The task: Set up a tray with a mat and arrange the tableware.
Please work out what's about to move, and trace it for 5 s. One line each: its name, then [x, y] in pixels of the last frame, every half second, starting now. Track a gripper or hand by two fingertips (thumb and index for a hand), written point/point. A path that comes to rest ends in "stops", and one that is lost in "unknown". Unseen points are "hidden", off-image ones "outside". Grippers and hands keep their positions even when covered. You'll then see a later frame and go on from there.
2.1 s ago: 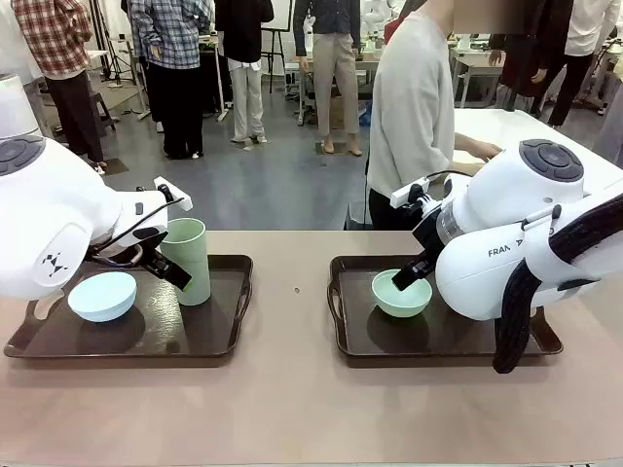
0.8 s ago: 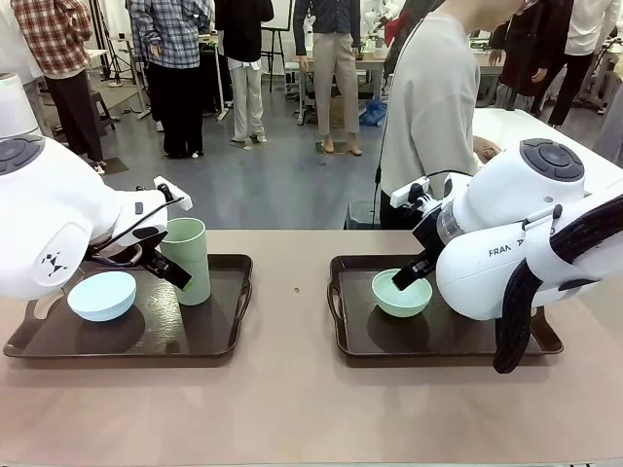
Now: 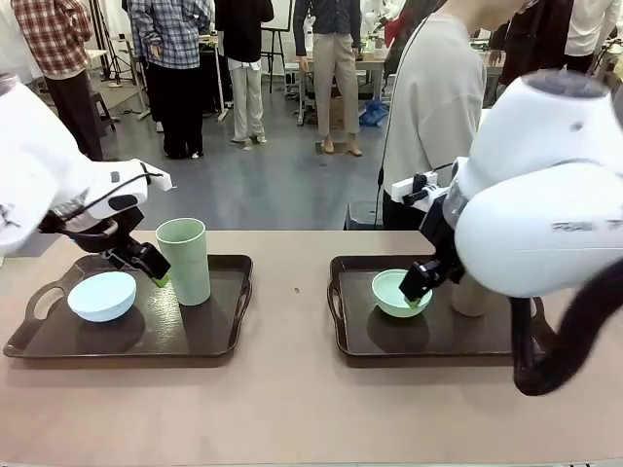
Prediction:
pale pink cloth mat: hidden hidden [529, 138] [510, 153] [496, 166] [477, 172] [401, 168] [316, 163] [260, 171] [217, 185] [179, 197]
hand on the left: outside outside [522, 153]/[530, 159] [517, 143]/[520, 154] [495, 150]/[496, 162] [467, 157]/[464, 169] [388, 152]/[382, 161] [311, 145]/[302, 152] [259, 150]/[250, 156] [209, 164]/[202, 168] [165, 177]/[159, 178]
hand on the right: outside [517, 128]/[524, 125] [507, 122]/[518, 119] [497, 133]/[512, 132] [489, 143]/[503, 145] [473, 150]/[487, 152] [408, 152]/[418, 158] [334, 154]/[339, 163] [280, 165]/[284, 175] [237, 180]/[242, 190] [201, 190]/[208, 201]
robot's left gripper: [162, 281]/[124, 264] [138, 285]/[96, 272] [97, 254]/[60, 254] [5, 238]/outside outside outside outside stops
robot's right gripper: [452, 280]/[412, 302] [517, 307]/[469, 331] [546, 265]/[504, 261] outside outside outside stops

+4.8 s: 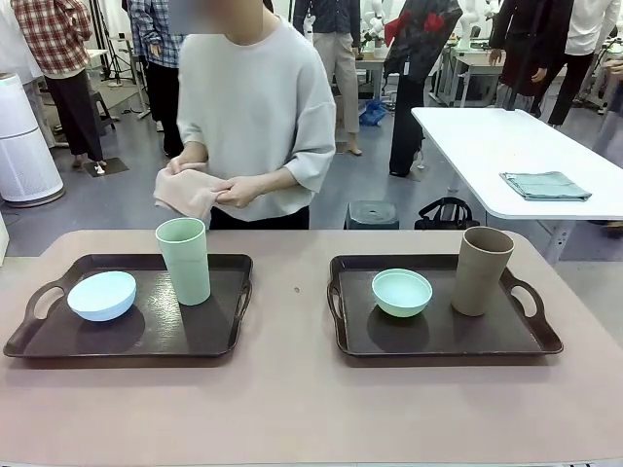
pale pink cloth mat: [191, 194] [161, 201] [154, 197] [146, 197] [141, 198] [147, 197] [158, 190] [161, 182] [174, 185] [182, 187] [185, 189]
hand on the left: [179, 172]/[173, 174] [145, 184]/[137, 185] [139, 181]/[131, 183] [132, 181]/[124, 182] [126, 182]/[118, 182] [131, 183]/[123, 183] [146, 174]/[138, 175] [153, 161]/[145, 161] [172, 161]/[164, 161] [179, 155]/[172, 161] [179, 149]/[174, 160]
hand on the right: [211, 189]/[216, 199] [186, 193]/[197, 202] [191, 187]/[200, 197] [187, 186]/[195, 195] [184, 186]/[193, 194] [189, 183]/[198, 192] [200, 177]/[207, 186] [201, 176]/[207, 187] [190, 159]/[189, 176] [187, 144]/[188, 167] [191, 139]/[194, 164]
robot's left gripper: outside outside outside outside outside outside [3, 240]/outside outside [35, 223]/outside [46, 218]/outside [54, 216]/[6, 213]
robot's right gripper: outside outside outside outside outside outside [619, 252]/[596, 240] [495, 178]/[479, 182] [406, 204]/[387, 221] [387, 208]/[364, 225] [375, 203]/[361, 228]

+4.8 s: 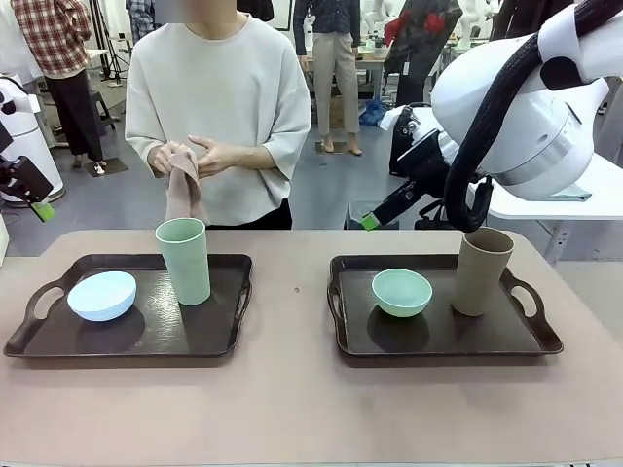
pale pink cloth mat: [184, 189] [185, 188] [187, 188] [190, 189] [195, 192] [200, 198] [195, 190] [189, 185] [190, 183] [189, 186] [191, 190]
hand on the left: [178, 149]/[172, 160] [181, 149]/[176, 160] [184, 149]/[179, 161] [187, 153]/[182, 168] [182, 163]/[178, 181] [153, 160]/[151, 177] [133, 128]/[141, 146] [174, 124]/[176, 132] [179, 128]/[180, 136] [182, 135]/[178, 143] [187, 138]/[185, 147]
hand on the right: [189, 137]/[194, 163] [195, 142]/[196, 165] [202, 147]/[197, 167] [208, 152]/[202, 170] [218, 158]/[216, 174] [248, 167]/[245, 182] [274, 169]/[271, 181] [223, 164]/[218, 176] [191, 130]/[185, 137] [195, 136]/[189, 144] [196, 138]/[191, 147]
robot's left gripper: [47, 218]/outside [72, 213]/[26, 207] [87, 238]/[44, 232] [100, 239]/[59, 234] [99, 243]/[58, 238] [80, 252]/[38, 250] [81, 272]/[40, 271] [84, 276]/[45, 272] [89, 285]/[52, 280] [89, 292]/[52, 287] [93, 296]/[57, 291]
robot's right gripper: [387, 207]/[365, 225] [333, 197]/[331, 230] [285, 192]/[291, 219] [253, 205]/[256, 226] [249, 211]/[250, 230] [237, 241]/[237, 257] [217, 255]/[222, 276] [217, 251]/[218, 271] [197, 258]/[196, 280] [191, 258]/[191, 279] [182, 264]/[182, 284]

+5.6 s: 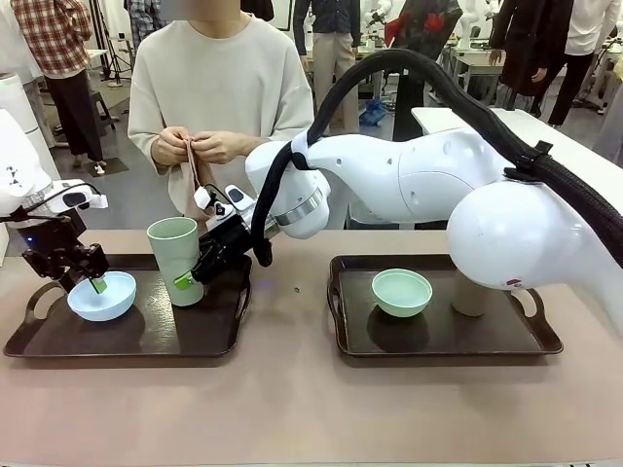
light blue bowl: [102, 296] [103, 295] [106, 289] [72, 254] [29, 213] [27, 209] stops
tall green cup: [177, 261] [177, 261] [180, 258] [180, 207] [178, 144] [175, 145] stops
pale pink cloth mat: [193, 190] [194, 191] [195, 194] [193, 182] [189, 165] [167, 196] [142, 230] [127, 268] [129, 302] [128, 322] [128, 319]
hand on the left: [187, 137]/[186, 147] [183, 142]/[181, 153] [169, 144]/[161, 153] [130, 116]/[128, 129] [87, 81]/[92, 98] [40, 139]/[37, 149] [9, 204]/[3, 211] [4, 268]/[0, 278] [9, 286]/[5, 299] [72, 254]/[60, 265] [80, 246]/[71, 251]
hand on the right: [196, 136]/[191, 145] [198, 140]/[192, 148] [213, 144]/[207, 150] [252, 136]/[246, 143] [295, 125]/[290, 133] [261, 168]/[261, 177] [237, 218]/[236, 227] [230, 270]/[223, 281] [234, 285]/[235, 298] [241, 250]/[253, 263] [252, 241]/[255, 248]
robot's left gripper: [92, 292]/[81, 291] [89, 292]/[86, 292] [86, 289]/[84, 288] [45, 261]/[43, 261] [1, 211]/outside outside stops
robot's right gripper: [179, 268]/[179, 284] [177, 272]/[178, 282] [181, 266]/[182, 282] [188, 206]/[186, 223] [185, 162]/[180, 181] stops

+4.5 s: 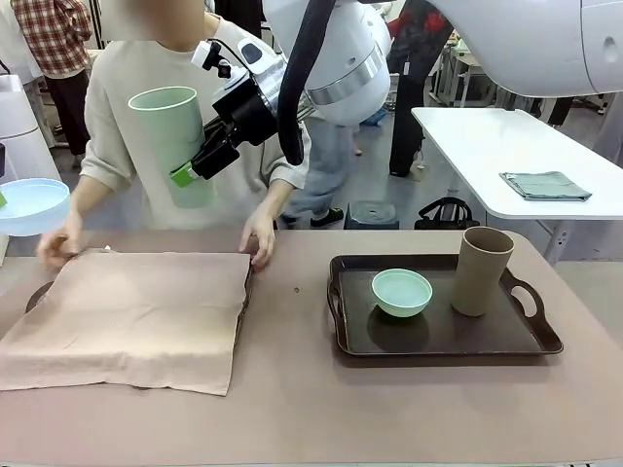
light blue bowl: [26, 207] [26, 207] [26, 207] [26, 207] [31, 211] [52, 235] [72, 259] [84, 262] [96, 266] [115, 280] [123, 288]
tall green cup: [173, 146] [173, 146] [173, 146] [173, 146] [174, 154] [175, 192] [176, 231] [179, 240] [181, 250] [182, 259] [185, 263]
hand on the left: [72, 254]/[60, 265] [80, 246]/[71, 251] [165, 226]/[158, 230] [186, 233]/[176, 239] [173, 234]/[165, 243] outside outside outside [182, 228]/[174, 236] [228, 215]/[221, 225] outside
hand on the right: [241, 250]/[253, 263] [252, 241]/[255, 248] [284, 227]/[295, 233] [320, 230]/[329, 237] [296, 231]/[306, 239] [297, 231]/[307, 239] [299, 231]/[309, 238] outside outside [345, 197]/[350, 207] [346, 195]/[350, 204]
robot's left gripper: outside outside outside outside [5, 213]/[3, 213] [35, 235]/[33, 235] [49, 259]/[47, 259] [49, 258]/[48, 258] [74, 265]/[73, 265] [100, 278]/[98, 277] [115, 285]/[87, 281]
robot's right gripper: [183, 163]/[177, 181] [183, 163]/[177, 181] [183, 163]/[177, 181] [183, 163]/[177, 181] [179, 170]/[176, 190] [176, 203]/[174, 224] [178, 239]/[176, 259] [179, 241]/[177, 260] [183, 258]/[181, 279] [186, 267]/[185, 289] [187, 266]/[186, 290]

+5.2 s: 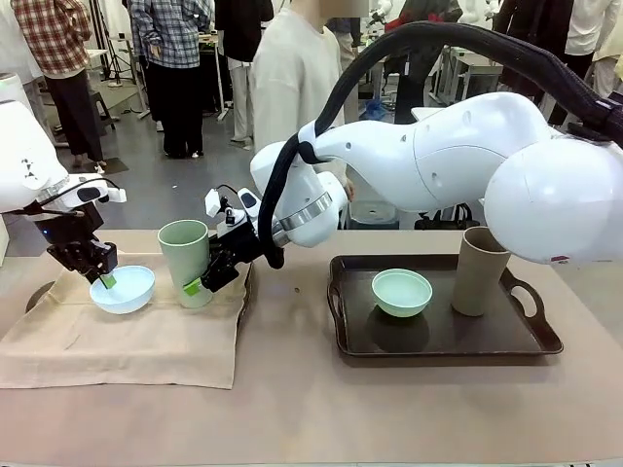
teal cloth mat: hidden hidden [545, 186] [545, 186] [545, 186] [547, 185] [541, 176] [512, 157] [493, 157] [475, 164] [459, 169]
hand on the left: outside [424, 216]/[422, 225] [475, 181]/[474, 189] [506, 170]/[507, 178] [535, 180]/[540, 189] [550, 184]/[557, 194] [548, 177]/[556, 186] [516, 152]/[526, 163] [485, 148]/[495, 159] [461, 152]/[468, 163] [444, 156]/[447, 167]
hand on the right: [347, 193]/[350, 201] outside outside [475, 156]/[487, 151] [495, 165]/[510, 163] [514, 166]/[530, 165] [509, 159]/[530, 154] [487, 143]/[511, 136] [478, 139]/[495, 137] [464, 144]/[479, 143] [452, 149]/[465, 149]
robot's left gripper: [114, 284]/[89, 281] [111, 281]/[86, 278] [105, 276]/[79, 271] [98, 263]/[73, 252] [113, 229]/[87, 215] [121, 220]/[92, 207] [120, 220]/[92, 207] [120, 220]/[92, 207] [110, 216]/[80, 208] [72, 206]/[32, 213] [74, 182]/[47, 203]
robot's right gripper: [190, 264]/[188, 289] [215, 263]/[210, 280] [239, 256]/[230, 269] [299, 250]/[271, 258] [363, 266]/[316, 269] [372, 258]/[322, 261] [372, 259]/[321, 262] [372, 259]/[321, 263] [397, 260]/[345, 262] [504, 294]/[449, 278] [596, 275]/[558, 245]

